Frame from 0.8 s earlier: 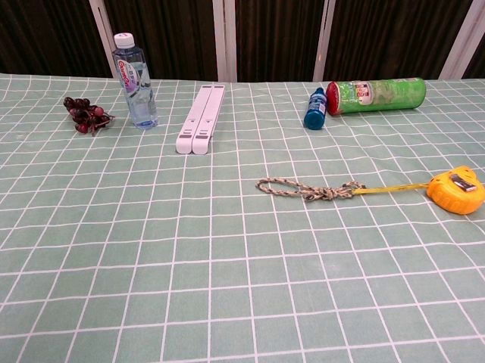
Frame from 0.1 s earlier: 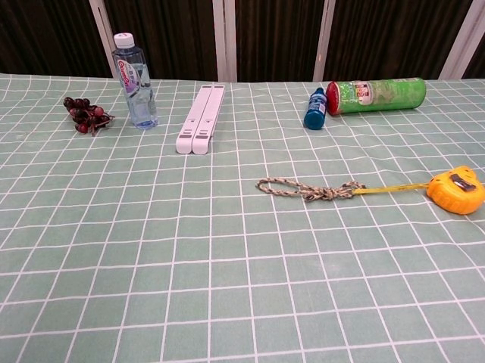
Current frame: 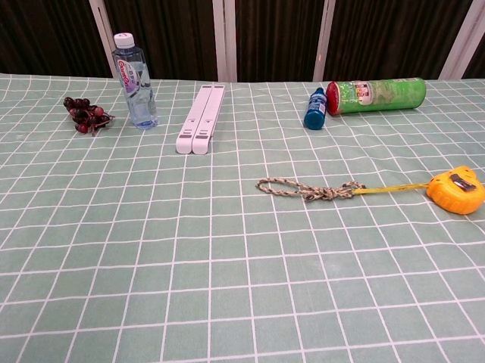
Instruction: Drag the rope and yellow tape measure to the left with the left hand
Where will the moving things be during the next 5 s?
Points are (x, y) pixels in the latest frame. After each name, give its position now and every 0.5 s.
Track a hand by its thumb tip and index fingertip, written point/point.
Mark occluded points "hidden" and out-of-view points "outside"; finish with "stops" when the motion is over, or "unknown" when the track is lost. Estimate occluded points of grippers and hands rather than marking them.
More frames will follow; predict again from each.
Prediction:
braided rope loop: (312, 190) (312, 190) (312, 190) (312, 190) (312, 190) (312, 190) (312, 190) (312, 189) (317, 178) (302, 132) (228, 98)
yellow tape measure: (453, 190) (453, 190) (453, 190) (453, 190) (453, 190) (453, 190) (453, 190) (453, 190) (453, 190) (423, 186) (341, 180)
left robot hand: outside outside outside (220, 160)/(233, 136) (251, 185)/(260, 168) (267, 196)/(274, 182) (273, 197)/(278, 187) (272, 196)/(276, 188) (279, 169)/(283, 163) (261, 114)/(266, 108) (185, 74)/(191, 66)

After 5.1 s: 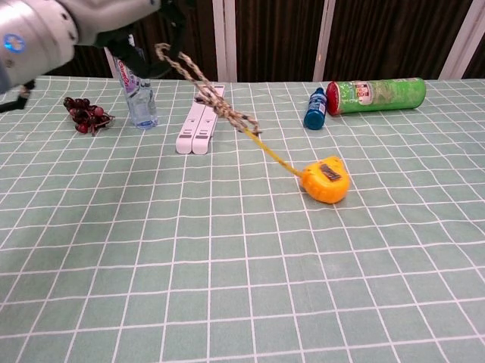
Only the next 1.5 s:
braided rope loop: (210, 92) (67, 102) (12, 125) (3, 181)
yellow tape measure: (322, 178) (194, 179) (118, 182) (95, 185)

